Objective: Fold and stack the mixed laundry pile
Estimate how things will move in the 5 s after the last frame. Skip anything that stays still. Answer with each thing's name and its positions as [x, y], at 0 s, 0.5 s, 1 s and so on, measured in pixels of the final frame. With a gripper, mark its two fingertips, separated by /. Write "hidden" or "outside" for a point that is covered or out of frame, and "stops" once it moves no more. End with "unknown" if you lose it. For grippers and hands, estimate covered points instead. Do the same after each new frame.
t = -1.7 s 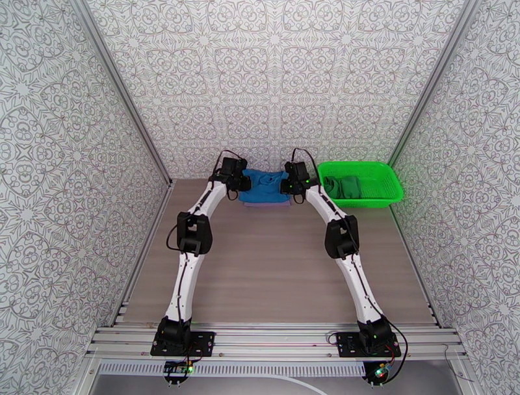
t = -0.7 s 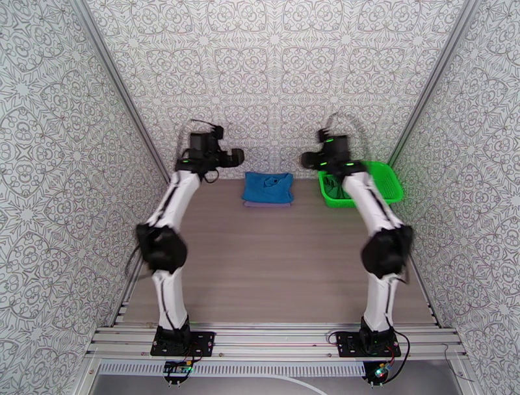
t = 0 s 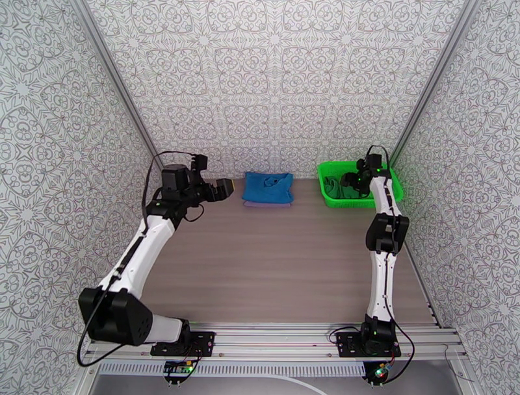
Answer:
green shirt: [342, 187] [349, 166] [357, 144] [328, 163] [292, 241] [301, 260] [303, 261] [307, 256] [311, 250] [310, 259] [310, 260]
left gripper: [218, 182]/[234, 186] [213, 186]/[233, 193] [207, 189]/[232, 199] [210, 201]/[232, 212] [221, 225]/[240, 237] [245, 250]/[256, 258] [252, 250]/[261, 258] [262, 250]/[270, 259] [272, 250]/[279, 259] [286, 228]/[290, 235] [302, 228]/[304, 233]
right gripper: [344, 176]/[341, 182] [351, 151]/[349, 156] [358, 126]/[356, 130] [342, 129]/[340, 132] [304, 222]/[302, 226] [313, 237]/[307, 245] [284, 238]/[282, 243] [293, 229]/[292, 233] [312, 219]/[311, 222] [322, 254]/[321, 257] [325, 264]/[324, 267]

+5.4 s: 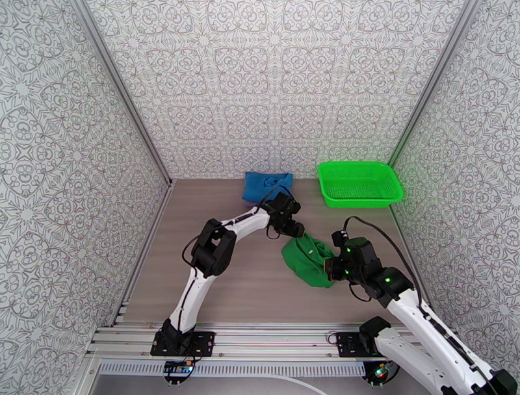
green shirt: [310, 260] [310, 257] [271, 197] [202, 197] [204, 205] [249, 233] [275, 249] [282, 255] [288, 261] stops
left gripper: [304, 231]/[304, 233] [291, 223]/[292, 225] [229, 162]/[232, 165] [153, 152]/[155, 155] [170, 183]/[172, 185] [259, 260]/[260, 263] [339, 287]/[342, 301] [350, 288]/[355, 305] [338, 310]/[336, 313] [268, 237]/[277, 245] [230, 238]/[238, 245]
right gripper: [325, 264]/[324, 267] [324, 253]/[323, 256] [302, 176]/[301, 180] [247, 147]/[247, 150] [247, 154]/[247, 157] [295, 190]/[294, 193] [320, 217]/[319, 220] [342, 219]/[337, 225] [349, 228]/[341, 234] [332, 254]/[325, 261] [314, 297]/[313, 303]

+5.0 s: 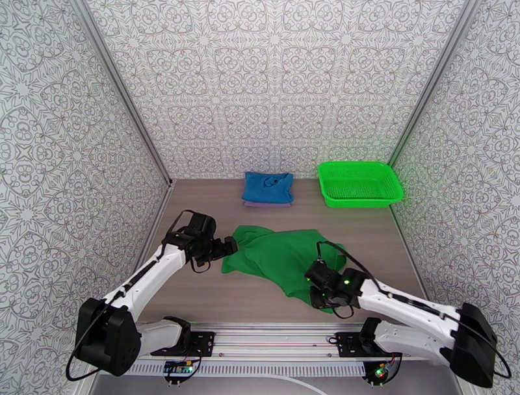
green shirt: [288, 261] [285, 256] [282, 250] [281, 248] [287, 254] stops
left gripper: [230, 238]/[238, 245] [227, 232]/[233, 238] [225, 225]/[228, 230] [224, 224]/[225, 228] [229, 242]/[232, 249] [235, 243]/[237, 254] [237, 216]/[242, 225] [255, 225]/[232, 233] [239, 235]/[241, 246] [240, 230]/[244, 240] [249, 228]/[251, 234]
right gripper: [314, 297]/[313, 303] [320, 287]/[318, 292] [325, 277]/[324, 281] [329, 270]/[328, 273] [330, 276]/[329, 279] stops

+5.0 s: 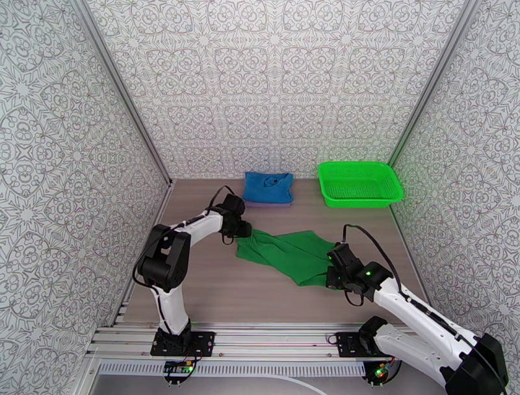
green shirt: [290, 256] [287, 253] [273, 231] [263, 190] [259, 181] [264, 221] [266, 245] [266, 245] [267, 246] [267, 248] [271, 253]
left gripper: [249, 228]/[251, 234] [244, 226]/[245, 229] [225, 197]/[226, 201] [212, 164]/[213, 167] [208, 167]/[209, 169] [217, 221]/[219, 224] [221, 253]/[225, 258] [218, 250]/[225, 258] [222, 248]/[229, 256] [228, 245]/[235, 253] [230, 259]/[233, 265]
right gripper: [327, 279]/[327, 282] [329, 274]/[328, 277] [334, 244]/[333, 247] [327, 185]/[326, 188] [320, 170]/[320, 173] [315, 220]/[314, 223] [305, 254]/[303, 260] [293, 262]/[291, 269] [291, 265]/[291, 270] [295, 271]/[295, 275] [301, 280]/[301, 283]

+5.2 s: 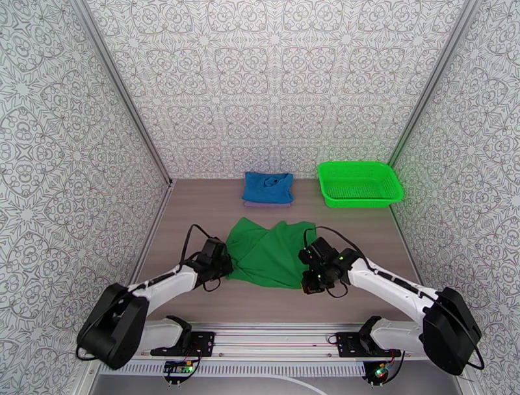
green shirt: [272, 254] [276, 263] [276, 265] [276, 265] [278, 267] [275, 265] [273, 259] [279, 255] [280, 256] stops
left gripper: [231, 265]/[232, 270] [232, 282]/[239, 292] [224, 269]/[230, 277] [227, 281]/[229, 284] [223, 291]/[225, 294] [215, 287]/[216, 290] [213, 253]/[215, 259] [224, 233]/[229, 242] [231, 256]/[236, 266] [237, 267]/[239, 273] [232, 255]/[233, 258]
right gripper: [303, 283]/[303, 286] [309, 291]/[309, 295] [310, 293]/[310, 296] [310, 293]/[310, 296] [310, 293]/[310, 296] [310, 284]/[310, 287] [310, 266]/[310, 270] [310, 262]/[309, 265] stops

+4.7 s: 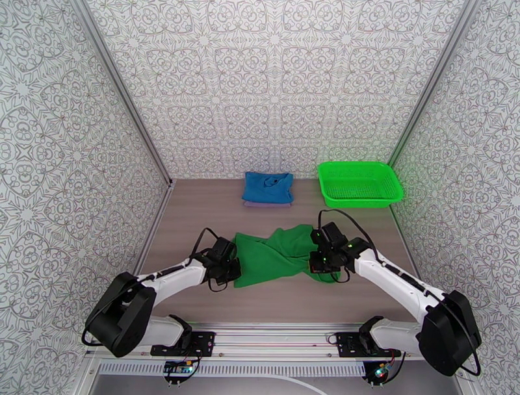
green shirt: [281, 256] [285, 252] [252, 229] [257, 204] [261, 217] [262, 256] stops
left gripper: [239, 268]/[240, 271] [227, 246]/[228, 250] [193, 180]/[193, 184] [197, 190]/[198, 193] [201, 232]/[202, 235] [204, 282]/[205, 284] [206, 285]/[208, 288] [209, 289]/[211, 291] [212, 284]/[214, 287] [212, 267]/[216, 273] [213, 251]/[219, 258]
right gripper: [310, 262]/[310, 265] [311, 261]/[310, 264] [318, 206]/[317, 209] [318, 205]/[317, 208] [310, 239]/[309, 242] [298, 285]/[298, 288] [299, 285]/[299, 289] [299, 286]/[299, 290] [298, 281]/[298, 285] [295, 267]/[293, 273] [292, 254]/[289, 262]

